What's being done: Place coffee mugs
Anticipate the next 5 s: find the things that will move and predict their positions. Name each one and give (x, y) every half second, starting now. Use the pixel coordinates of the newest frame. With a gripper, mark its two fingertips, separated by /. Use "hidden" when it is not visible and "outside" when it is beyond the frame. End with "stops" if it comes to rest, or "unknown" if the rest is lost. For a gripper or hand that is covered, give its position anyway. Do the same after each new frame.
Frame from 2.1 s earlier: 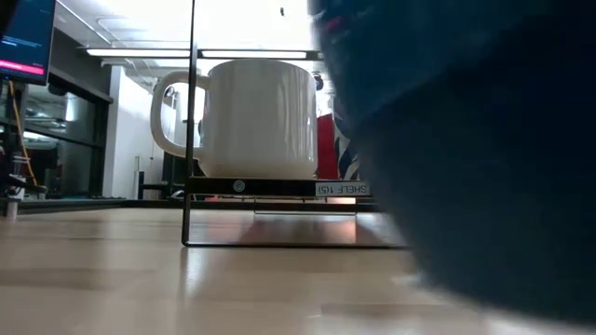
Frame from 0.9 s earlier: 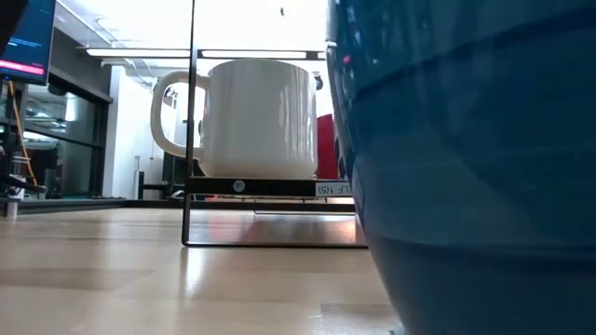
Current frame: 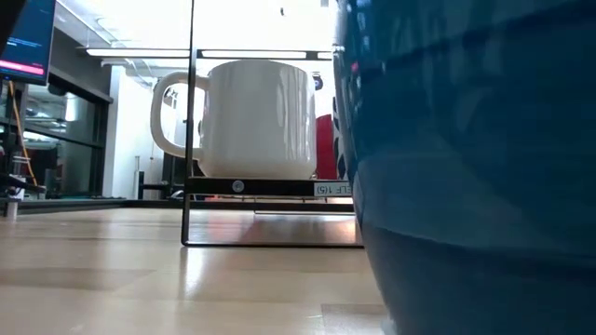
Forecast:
robot's left gripper: outside outside outside outside (89, 22)/(79, 10) (131, 38)/(123, 31) (158, 4)/outside (159, 16)/(154, 9) (164, 19)/(160, 14) stops

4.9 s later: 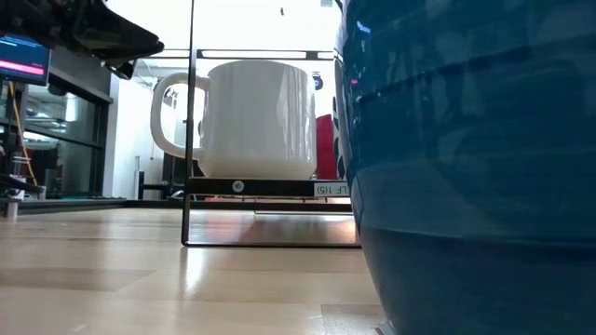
blue and white two-tone mug: (521, 144) (521, 144) (521, 144) (521, 144) (521, 144) (521, 144) (521, 144) (522, 144) (524, 144) (526, 127) hidden
robot's right gripper: outside outside/(355, 22) outside/(388, 22) outside/(384, 29) outside outside outside/(322, 12) (391, 22)/(311, 47) (407, 120)/(321, 129) (347, 134)/(343, 135) outside

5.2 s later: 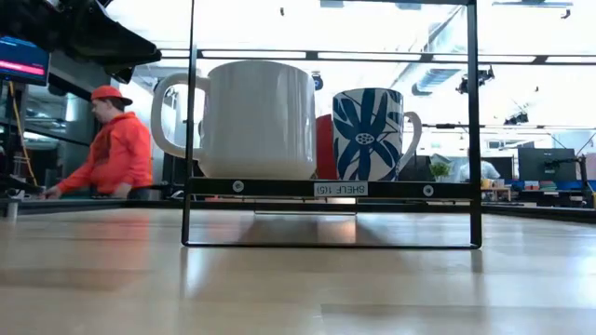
blue and white two-tone mug: hidden hidden hidden (367, 0) (383, 2) (444, 10) (494, 55) (522, 82) (523, 98) (504, 106) (478, 106)
robot's left gripper: (163, 31)/(159, 26) (163, 30)/(159, 25) (163, 30)/(159, 25) (163, 29)/(159, 24) (159, 24)/(155, 18) (161, 19)/(157, 12) (164, 13)/(160, 6) (166, 6)/outside stops
robot's right gripper: outside outside outside outside outside (412, 26)/(412, 26) (454, 64)/(454, 64) (463, 100)/(463, 100) (464, 99)/(464, 99) (441, 100)/(441, 100) (415, 90)/(415, 90)

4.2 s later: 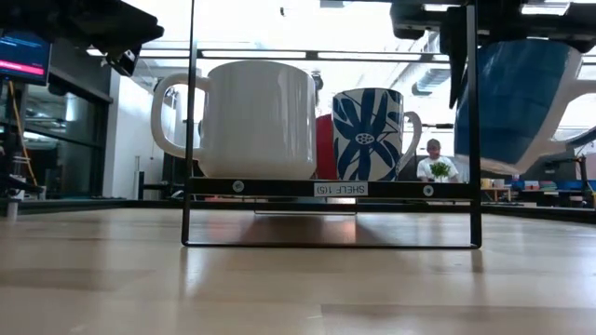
blue and white two-tone mug: (520, 106) (494, 106) (467, 106) (441, 106) (431, 112) (435, 110) (420, 108) (403, 110) (405, 112) (410, 112) (414, 112)
robot's right gripper: (457, 106)/(457, 106) (430, 87)/(430, 87) (400, 90)/(400, 90) (385, 100)/(385, 100) (374, 105)/(374, 105) (382, 107)/(382, 107) (362, 96)/(362, 96) (354, 96)/(347, 93) (360, 101)/(359, 101) (364, 100)/(361, 99) (370, 107)/(367, 106)

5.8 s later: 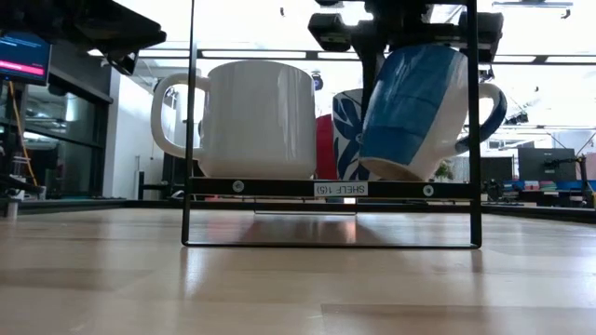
blue and white two-tone mug: (417, 114) (426, 117) (418, 114) (418, 114) (418, 114) (417, 114) (412, 115) (406, 116) (400, 116) (393, 118) (392, 118)
robot's left gripper: (168, 11)/(164, 5) (168, 11)/(164, 5) (169, 11)/(165, 5) (169, 9)/(165, 3) outside stops
robot's right gripper: (371, 113)/(369, 113) (375, 116)/(373, 116) (369, 111)/(367, 111) (370, 111)/(368, 111) (367, 110)/(364, 109) (365, 109)/(363, 109) (368, 110)/(365, 110) (378, 111)/(363, 109) (370, 108)/(348, 104) (355, 107)/(334, 102) (361, 71)/(340, 67)

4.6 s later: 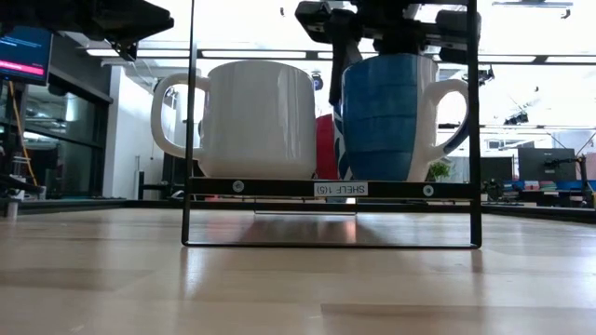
robot's left gripper: outside outside (177, 2)/outside (177, 5)/outside (171, 45)/(168, 41) (158, 47)/(153, 41) (157, 57)/(152, 53) (157, 57)/(152, 52) (147, 50)/(141, 43) stops
robot's right gripper: (354, 107)/(334, 102) (364, 61)/(344, 57) (419, 1)/(400, 13) outside (465, 49)/(448, 60) (481, 80)/(463, 89) (468, 92)/(454, 102) (469, 98)/(456, 111) stops

